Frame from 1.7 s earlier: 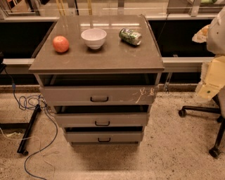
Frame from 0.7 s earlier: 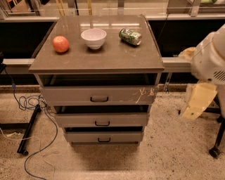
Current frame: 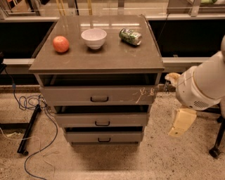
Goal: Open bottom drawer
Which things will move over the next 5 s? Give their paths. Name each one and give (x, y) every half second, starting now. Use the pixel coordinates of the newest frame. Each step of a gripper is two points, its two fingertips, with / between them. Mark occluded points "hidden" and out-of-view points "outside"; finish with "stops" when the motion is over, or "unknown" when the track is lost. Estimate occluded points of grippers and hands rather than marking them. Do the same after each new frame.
robot gripper with yellow fingers: (166, 77)/(171, 136) (164, 82)/(167, 136) (154, 89)/(155, 141) (144, 99)/(141, 147) (140, 107)/(136, 151) (139, 111)/(134, 154) (135, 115)/(131, 156) (130, 120)/(126, 159) (129, 122)/(125, 157) (130, 123)/(126, 154) (129, 124)/(125, 155)

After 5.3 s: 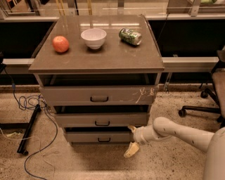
robot gripper with yellow fingers: (128, 127)/(125, 156) (129, 130)/(125, 159) (129, 134)/(125, 161) (127, 135)/(123, 162) (125, 132)/(121, 158) (123, 129)/(119, 155) (122, 128)/(118, 153) (121, 129)/(117, 152) (120, 131)/(117, 147) (119, 133)/(117, 143) (118, 137)/(118, 144)

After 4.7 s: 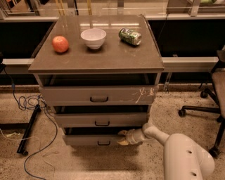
grey drawer with black handle: (103, 137) (103, 140) (103, 142) (103, 143) (103, 143) (103, 143) (103, 145) (103, 147) stops
robot gripper with yellow fingers: (118, 133)/(117, 142) (118, 139)/(118, 145) (117, 143)/(118, 149) (117, 145)/(117, 152) (116, 144)/(115, 155) (118, 142)/(116, 157) (120, 147)/(119, 158) (122, 152)/(122, 161) (122, 150)/(121, 168) (125, 146)/(123, 171) (125, 151)/(123, 168)

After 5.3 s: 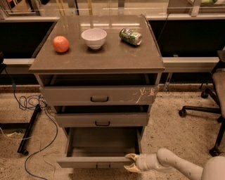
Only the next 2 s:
robot gripper with yellow fingers: (125, 156)/(124, 167) (125, 159)/(125, 167) (125, 162)/(125, 167) (127, 156)/(126, 173) (130, 151)/(127, 179)

